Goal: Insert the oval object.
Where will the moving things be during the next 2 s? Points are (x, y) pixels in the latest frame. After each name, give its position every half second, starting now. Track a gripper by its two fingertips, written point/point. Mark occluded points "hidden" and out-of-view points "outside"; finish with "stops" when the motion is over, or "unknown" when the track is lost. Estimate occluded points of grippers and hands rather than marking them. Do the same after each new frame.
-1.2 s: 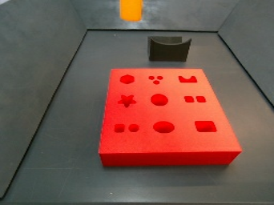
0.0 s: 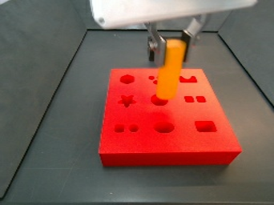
orange oval peg: (171, 69) (177, 91) (171, 104) (166, 107) (165, 112)
gripper: (181, 58)/(159, 62) (189, 81)/(164, 88) (180, 96)/(157, 103) (177, 96)/(154, 102) (175, 99)/(153, 106)

